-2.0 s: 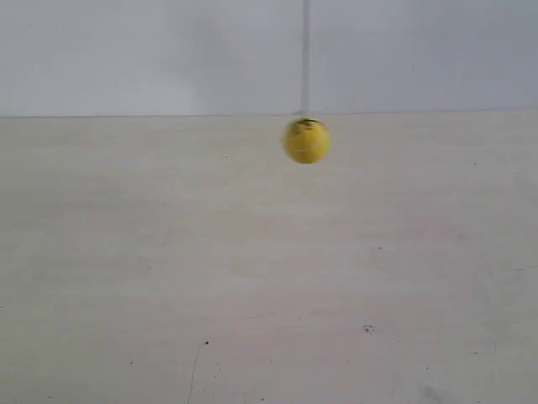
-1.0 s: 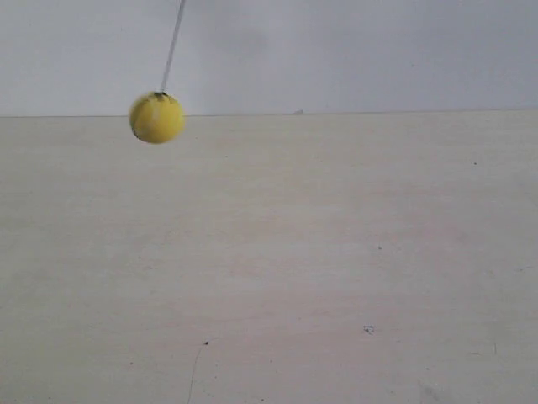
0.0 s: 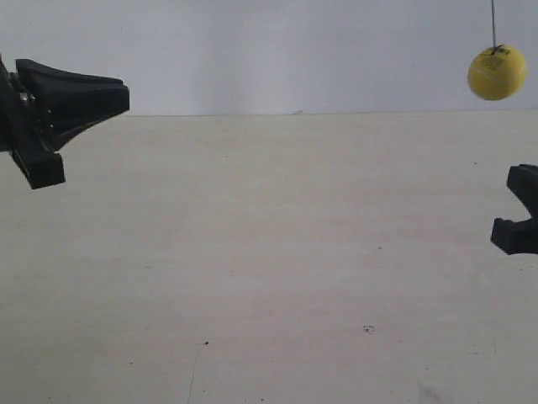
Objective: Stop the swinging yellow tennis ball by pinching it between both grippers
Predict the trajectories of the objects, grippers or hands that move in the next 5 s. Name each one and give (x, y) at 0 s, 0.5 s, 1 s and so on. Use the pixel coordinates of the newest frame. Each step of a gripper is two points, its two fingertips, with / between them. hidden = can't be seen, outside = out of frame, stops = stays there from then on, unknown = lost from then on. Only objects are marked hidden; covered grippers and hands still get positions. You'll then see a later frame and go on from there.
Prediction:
yellow tennis ball: (497, 72) (459, 102) (411, 125) (316, 124) (237, 123) (227, 118) (216, 114) (222, 120) (248, 136) (269, 141) (285, 138)
robot's left gripper: (131, 92)/(134, 95) (177, 140)/(178, 143) (210, 149)/(210, 152) (232, 139)/(233, 142) (233, 151)/(234, 154) (235, 149)/(236, 152) (235, 136)/(236, 139) (234, 121)/(235, 124) (237, 126)/(238, 129) (242, 141)/(243, 144) (246, 126)/(247, 129)
robot's right gripper: (514, 173)/(514, 173) (443, 169)/(443, 169) (413, 140)/(413, 140) (407, 142)/(407, 142) (389, 126)/(389, 126) (380, 148)/(380, 148) (377, 145)/(377, 145) (370, 131)/(370, 131) (354, 130)/(354, 130) (349, 133)/(349, 133) (329, 135)/(329, 135)

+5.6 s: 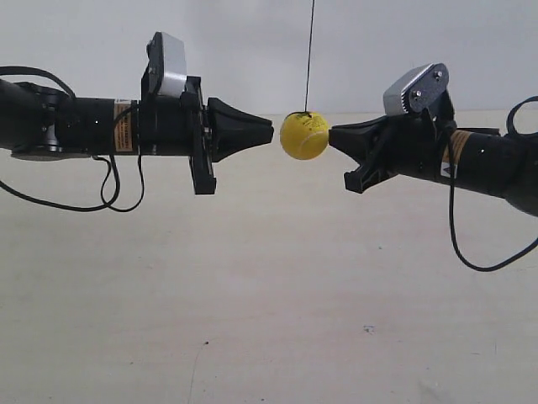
yellow tennis ball: (304, 136) (309, 141) (314, 146) (304, 140) (294, 132) (293, 128) (293, 128) (291, 130) (293, 126) (292, 129) (307, 140)
robot's left gripper: (277, 131)/(278, 134) (275, 131)/(276, 134) (278, 135)/(278, 138) (281, 142)/(281, 145) (281, 142)/(281, 145) (280, 143)/(281, 146) (278, 133)/(279, 136) (274, 124)/(275, 127) (273, 124)/(274, 127) (265, 122)/(267, 124) (215, 119)/(216, 122)
robot's right gripper: (328, 136)/(328, 136) (324, 135)/(324, 135) (320, 139)/(320, 139) (318, 141)/(318, 141) (316, 144)/(316, 144) (312, 140)/(312, 140) (312, 140)/(312, 140) (312, 139)/(312, 139) (311, 138)/(311, 138) (315, 139)/(315, 139) (334, 135)/(334, 135)

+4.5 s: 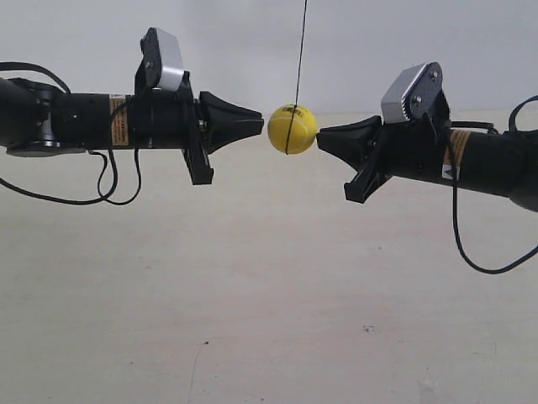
yellow tennis ball: (292, 129) (307, 140) (311, 145) (297, 142) (317, 148) (322, 137) (313, 135) (315, 133) (316, 133) (314, 136) (316, 138)
robot's left gripper: (265, 122)/(267, 124) (215, 119)/(216, 122) (207, 120)/(208, 122) (245, 137)/(246, 140) (245, 145)/(246, 148) (262, 152)/(263, 155) (269, 139)/(269, 142) (272, 137)/(273, 140) (282, 140)/(282, 142) (288, 129)/(289, 132) (296, 134)/(297, 136)
robot's right gripper: (315, 139)/(315, 139) (334, 135)/(334, 135) (351, 123)/(351, 123) (345, 124)/(345, 124) (343, 133)/(343, 133) (341, 139)/(341, 139) (337, 140)/(337, 140) stops

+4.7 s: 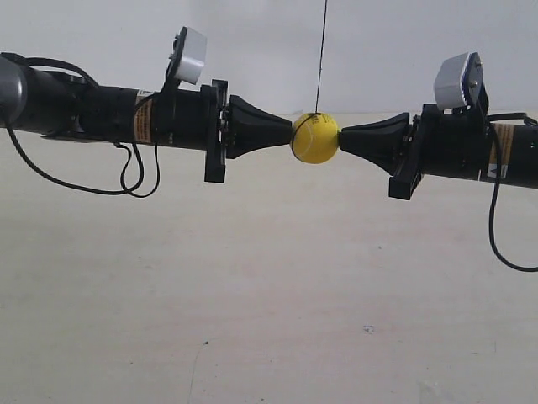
yellow tennis ball: (315, 138) (316, 139) (317, 139) (319, 142) (321, 157) (321, 164) (317, 151) (315, 173) (319, 165) (319, 171) (323, 172)
robot's left gripper: (297, 133)/(298, 135) (297, 134)/(297, 137) (300, 137)/(300, 139) (300, 137)/(300, 140) (300, 137)/(300, 140) (279, 142)/(280, 144) (267, 141)/(267, 144) (250, 96)/(250, 100) (174, 82)/(175, 89) outside outside
robot's right gripper: (335, 140)/(335, 140) (335, 140)/(335, 140) (335, 139)/(335, 139) (337, 142)/(337, 142) (344, 139)/(344, 139) (344, 139)/(344, 139) (345, 127)/(345, 127) (349, 101)/(349, 101) (385, 113)/(385, 113) outside outside

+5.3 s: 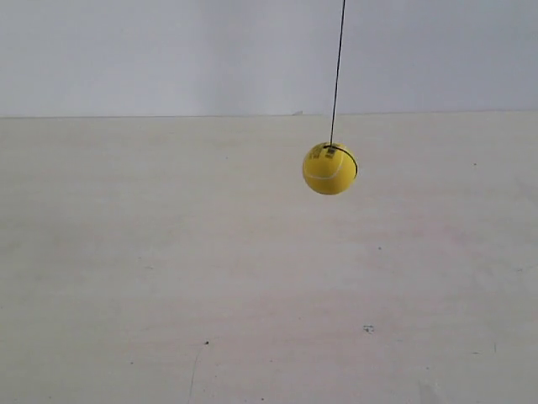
yellow tennis ball: (330, 168) (323, 160) (329, 170) (336, 160) (327, 176) (325, 177) (322, 167) (310, 177) (313, 183) (318, 188) (323, 191)

